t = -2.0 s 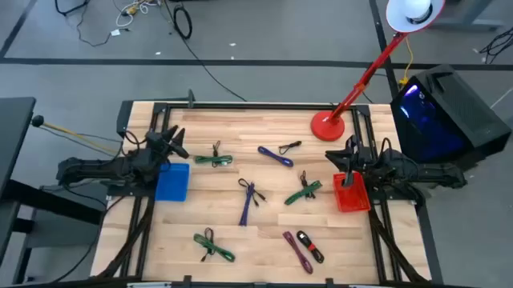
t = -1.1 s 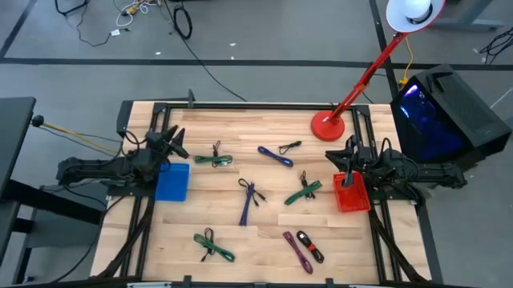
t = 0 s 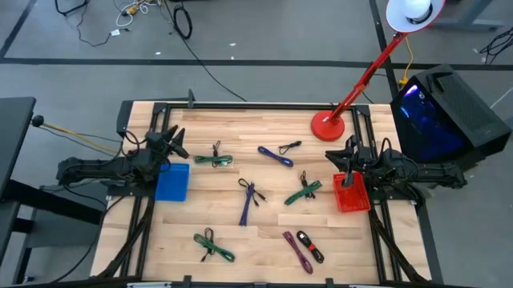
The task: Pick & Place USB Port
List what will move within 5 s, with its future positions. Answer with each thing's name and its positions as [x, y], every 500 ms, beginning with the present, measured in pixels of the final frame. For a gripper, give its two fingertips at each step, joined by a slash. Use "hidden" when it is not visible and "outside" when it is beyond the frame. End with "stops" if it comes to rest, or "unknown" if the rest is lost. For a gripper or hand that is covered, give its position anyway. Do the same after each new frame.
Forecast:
robot's left gripper: [179, 126]/[185, 129] [179, 126]/[185, 129] [184, 129]/[189, 131] [190, 125]/[195, 130] [209, 126]/[214, 132] [215, 128]/[220, 134] [221, 147]/[221, 155] [222, 156]/[221, 164] [220, 157]/[219, 165] stops
robot's right gripper: [325, 155]/[325, 152] [325, 155]/[325, 152] [329, 148]/[329, 146] [326, 156]/[326, 154] [319, 164]/[319, 162] stops

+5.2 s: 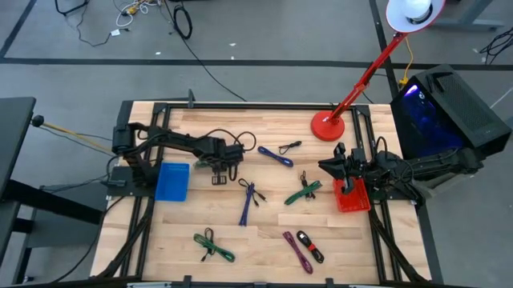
green coiled cable: [212, 162] [215, 159] [245, 138] [252, 142] [253, 144] [253, 143] [252, 142] [273, 141] [320, 160] [337, 173] [342, 180]
robot's left gripper: [222, 165]/[222, 166] [227, 158]/[227, 159] [250, 135]/[250, 137] [256, 141]/[255, 143] [256, 143]/[256, 145] [256, 143]/[256, 144] [256, 140]/[256, 144] [249, 132]/[250, 141] [243, 135]/[244, 143] [242, 138]/[243, 146] [241, 142]/[241, 150]
robot's right gripper: [318, 165]/[318, 163] [318, 165]/[318, 163] [321, 152]/[321, 149] [287, 149]/[287, 144] [263, 154]/[264, 137] [251, 155]/[252, 138] [251, 143]/[252, 142] [275, 143]/[275, 143] [321, 166]/[321, 165] [344, 179]/[344, 179] [352, 186]/[352, 186]

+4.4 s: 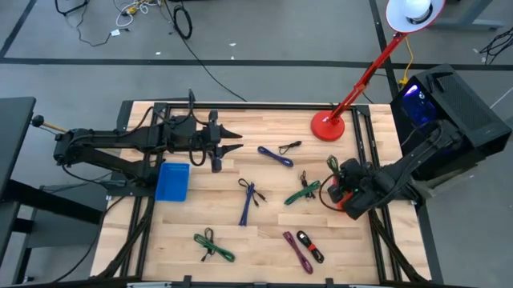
green coiled cable: [336, 171] [341, 178] [345, 186] stops
robot's right gripper: [338, 177]/[339, 177] [351, 185]/[351, 185] [354, 186]/[354, 186] [348, 183]/[353, 182] [339, 174]/[346, 170] [305, 157]/[310, 152] [280, 150]/[284, 143] [273, 157]/[277, 148] [278, 159]/[283, 149] stops

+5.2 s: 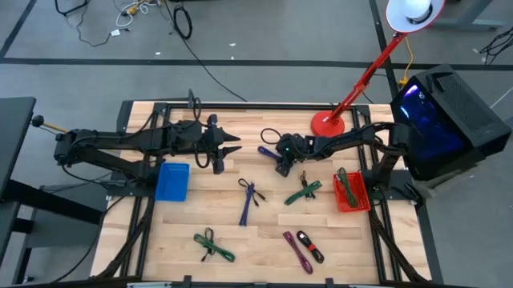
blue coiled cable: [275, 156] [274, 156] [274, 156] [274, 157] [273, 157] [273, 157] [273, 157] [273, 157] [274, 154] [289, 148] [317, 157]
robot's right gripper: [277, 161]/[282, 152] [279, 160]/[279, 160] [280, 151]/[280, 150] [278, 153]/[280, 149] [281, 156]/[283, 151] [283, 164]/[286, 156] [283, 164]/[287, 156] [285, 163]/[287, 160] [283, 163]/[283, 162] [302, 158]/[302, 158] [326, 172]/[327, 172]

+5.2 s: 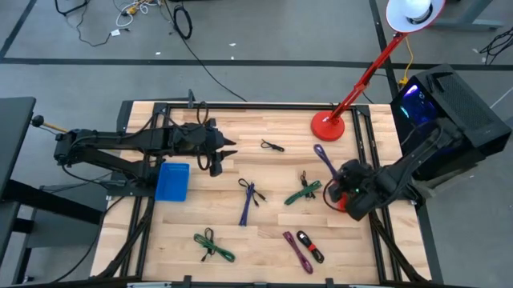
blue coiled cable: [328, 162] [345, 174] [347, 182] [348, 185] [349, 187] [351, 188] hidden hidden hidden [352, 189] [352, 189]
robot's right gripper: [335, 177]/[335, 177] [354, 187]/[354, 187] [356, 196]/[356, 196] [355, 201]/[357, 200] [355, 198]/[363, 195] [352, 190]/[361, 187] [326, 172]/[333, 168] [282, 177]/[285, 168] [292, 198]/[292, 190] stops

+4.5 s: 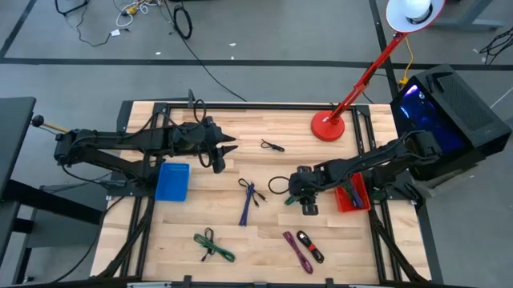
green coiled cable: [303, 192] [301, 189] [299, 185] [300, 165] [326, 155] [337, 163] [341, 169] [344, 174] [343, 177] [342, 180] [341, 183]
robot's right gripper: [297, 201]/[296, 192] [294, 201]/[293, 193] [295, 195]/[295, 195] [288, 159]/[289, 158] [321, 147]/[322, 147] [334, 158]/[334, 158] [337, 164]/[337, 164] [339, 168]/[339, 168] [337, 173]/[337, 173] [335, 176]/[336, 176] [334, 178]/[335, 178]

